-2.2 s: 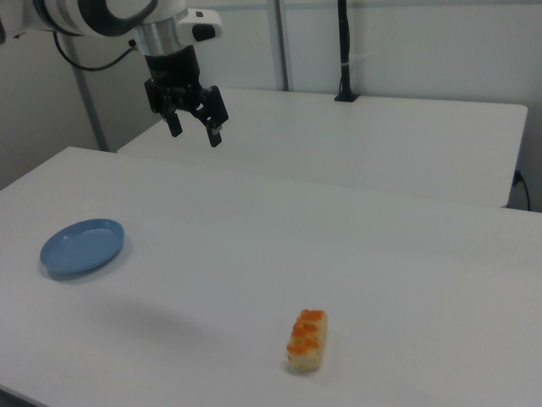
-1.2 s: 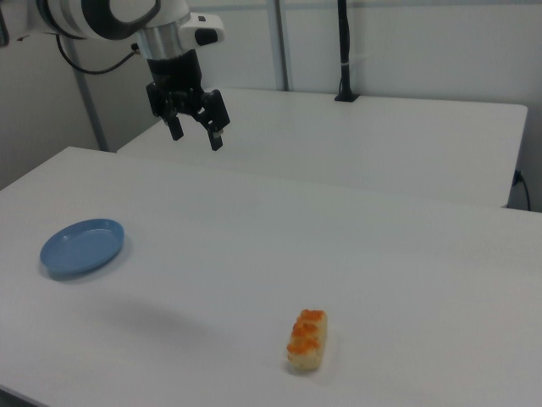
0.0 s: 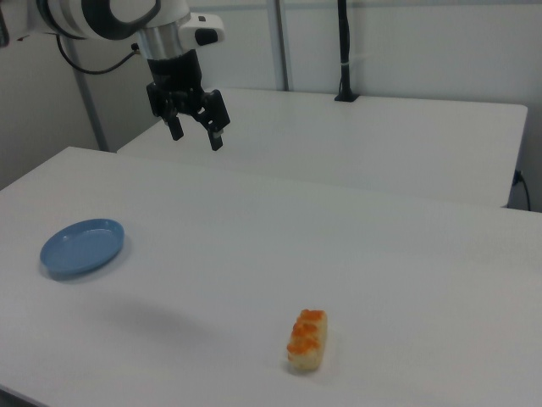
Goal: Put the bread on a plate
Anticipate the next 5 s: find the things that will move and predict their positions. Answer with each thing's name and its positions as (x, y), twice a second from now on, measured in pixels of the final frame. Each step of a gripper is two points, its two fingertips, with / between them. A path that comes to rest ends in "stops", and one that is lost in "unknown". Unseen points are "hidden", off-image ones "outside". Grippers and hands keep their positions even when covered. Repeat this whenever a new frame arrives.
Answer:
bread with orange topping: (307, 340) (307, 340) (307, 340) (307, 340) (307, 340) (307, 340) (307, 340) (286, 319) (239, 271) (191, 223) (150, 208)
gripper: (216, 149)/(181, 140) (216, 149)/(180, 141) (213, 160)/(177, 152) (275, 215)/(233, 209) (301, 273)/(257, 268) (316, 309)/(273, 303) (335, 335)/(292, 327) (330, 346)/(299, 339) (302, 323)/(282, 318) (222, 232)/(205, 229) (133, 197)/(121, 192)

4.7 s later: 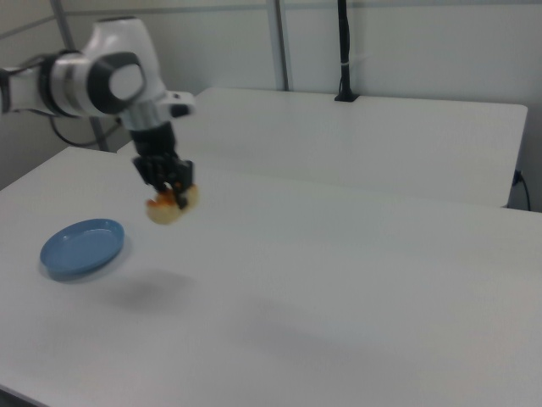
bread with orange topping: (172, 203) (136, 210) (100, 217) (81, 226) (77, 236) (78, 238) stops
gripper: (182, 207)/(167, 204) (108, 206)/(97, 202) (85, 217)/(77, 212) (89, 232)/(82, 227) (84, 239)/(76, 233) (88, 236)/(74, 225) (120, 189)/(106, 177) (148, 160)/(119, 154) (214, 136)/(177, 130) (211, 136)/(176, 128) (192, 148)/(155, 142)

